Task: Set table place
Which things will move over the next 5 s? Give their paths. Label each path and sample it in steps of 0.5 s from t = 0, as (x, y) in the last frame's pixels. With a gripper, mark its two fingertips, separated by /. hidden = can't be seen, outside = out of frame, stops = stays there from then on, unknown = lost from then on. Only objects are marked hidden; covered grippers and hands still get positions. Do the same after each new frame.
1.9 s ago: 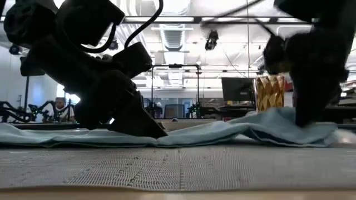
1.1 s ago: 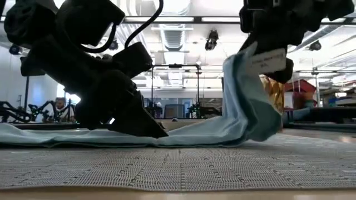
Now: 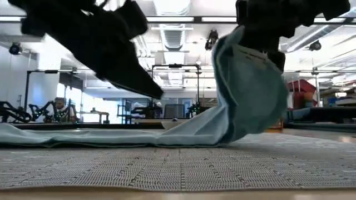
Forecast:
light blue cloth napkin: (166, 122) (144, 115) (119, 113) (100, 114) (89, 116) (79, 118) (68, 119) (65, 123) (65, 126) (68, 130) (69, 132)
left gripper: (160, 99)/(164, 93) (130, 132)/(133, 129) (104, 125)/(108, 122) (57, 102)/(62, 100) (52, 96)/(57, 94) (47, 90)/(53, 87) (44, 86)/(50, 83) (45, 86)/(51, 83) (47, 91)/(53, 88) (50, 104)/(57, 102) (46, 114)/(53, 111)
right gripper: (225, 44)/(230, 48) (179, 39)/(183, 42) (127, 37)/(131, 41) (99, 54)/(103, 58) (78, 61)/(82, 65) (57, 68)/(61, 71) (38, 70)/(41, 73) (42, 67)/(47, 79) (59, 72)/(65, 87) (95, 91)/(100, 100) (126, 108)/(130, 111)

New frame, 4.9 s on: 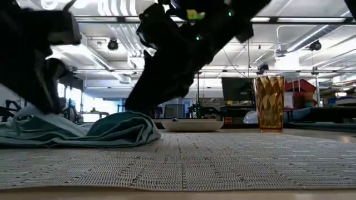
left gripper: (52, 115)/(60, 112) (20, 109)/(25, 105) (0, 112)/(2, 107) (0, 126)/(8, 122) (0, 129)/(9, 126) (0, 125)/(0, 121) (0, 125)/(0, 121) (0, 125)/(0, 121) (0, 123)/(6, 119) (0, 116)/(4, 113) (0, 113)/(2, 110)
right gripper: (125, 107)/(128, 110) (133, 112)/(137, 114) (137, 114)/(141, 116) (137, 114)/(140, 117) (137, 115)/(140, 117) (136, 115)/(139, 117) (134, 113)/(137, 116) stops

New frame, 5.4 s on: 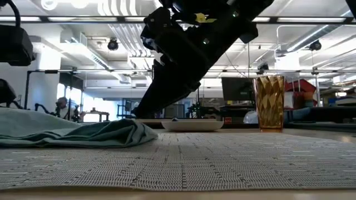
light blue cloth napkin: (65, 131) (67, 134) (69, 135) (76, 135) (77, 135) (82, 135) (83, 134) (83, 134) (82, 135) (82, 136) (79, 136)
grey woven placemat: (180, 158) (180, 158) (180, 158) (186, 157) (186, 157) (189, 156) (190, 156) (190, 156) (190, 156) (190, 156) (187, 157)
left gripper: (0, 119)/(0, 116) outside (40, 129)/(46, 126) (39, 117)/(44, 115) (54, 118)/(59, 115) (48, 131)/(53, 129) (45, 132)/(50, 130) (43, 131)/(49, 127) (34, 141)/(41, 138) (28, 142)/(34, 138) (20, 142)/(27, 139)
right gripper: (133, 114)/(136, 116) (131, 122)/(134, 124) (110, 130)/(115, 132) (112, 122)/(116, 123) (123, 124)/(127, 126) (137, 127)/(142, 129) (120, 129)/(124, 131) (95, 131)/(99, 134) (111, 138)/(115, 139) (142, 137)/(146, 139) (163, 113)/(166, 115)

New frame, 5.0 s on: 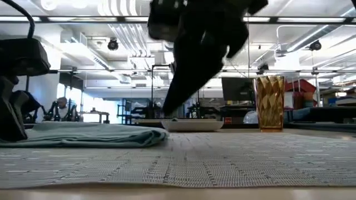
left gripper: (20, 142)/(27, 139) (47, 71)/(73, 62) (80, 114)/(85, 112) (77, 117)/(82, 116) (79, 116)/(83, 114) (80, 115)/(84, 113) (86, 107)/(90, 106) (95, 86)/(99, 84) (98, 88)/(104, 84) (120, 127)/(126, 124) (154, 141)/(159, 138)
right gripper: (163, 113)/(166, 115) (184, 106)/(189, 108) (194, 137)/(200, 142) (189, 136)/(194, 142) (189, 136)/(194, 142) (189, 136)/(194, 142) (189, 136)/(194, 142) (190, 118)/(195, 123) (208, 105)/(213, 109) (232, 131)/(240, 136) (233, 140)/(244, 145)

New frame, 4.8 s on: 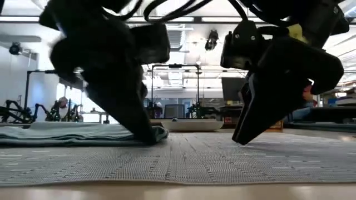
light blue cloth napkin: (79, 135) (78, 134) (76, 133) (75, 133) (75, 133) (71, 132) (60, 132) (60, 134) (57, 136) (54, 138) (49, 140)
grey woven placemat: (187, 156) (185, 157) (183, 157) (181, 157) (181, 157) (178, 158) (178, 158) (178, 158) (178, 159) (178, 164) (178, 166)
left gripper: (150, 145)/(156, 142) (160, 134)/(165, 132) (99, 126)/(103, 124) (38, 118)/(41, 116) (15, 132)/(28, 130) (9, 131)/(21, 129) (8, 121)/(17, 118) (36, 96)/(42, 94) (12, 135)/(24, 133) (5, 134)/(16, 131) (24, 118)/(27, 114)

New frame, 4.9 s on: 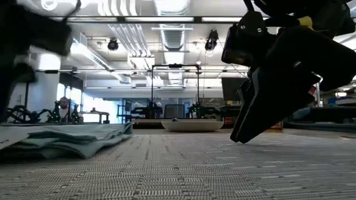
light blue cloth napkin: (49, 140) (49, 140) (48, 142) (41, 142) (38, 142) (38, 142) (36, 142) stops
left gripper: (0, 127)/(2, 122) (122, 83)/(127, 80) (136, 143)/(142, 139) (117, 142)/(124, 139) (109, 119)/(115, 117) (49, 103)/(56, 101) (0, 136)/(0, 132) (0, 134)/(0, 130) (47, 100)/(52, 96) (58, 109)/(66, 106) (43, 138)/(51, 135)
right gripper: (231, 139)/(243, 143) (217, 128)/(228, 131) (217, 128)/(228, 132) (227, 136)/(240, 143) (232, 139)/(246, 148) (232, 139)/(246, 148) (228, 139)/(242, 148) (226, 138)/(238, 147) (240, 114)/(251, 117) (259, 119)/(271, 121) (271, 139)/(281, 143)

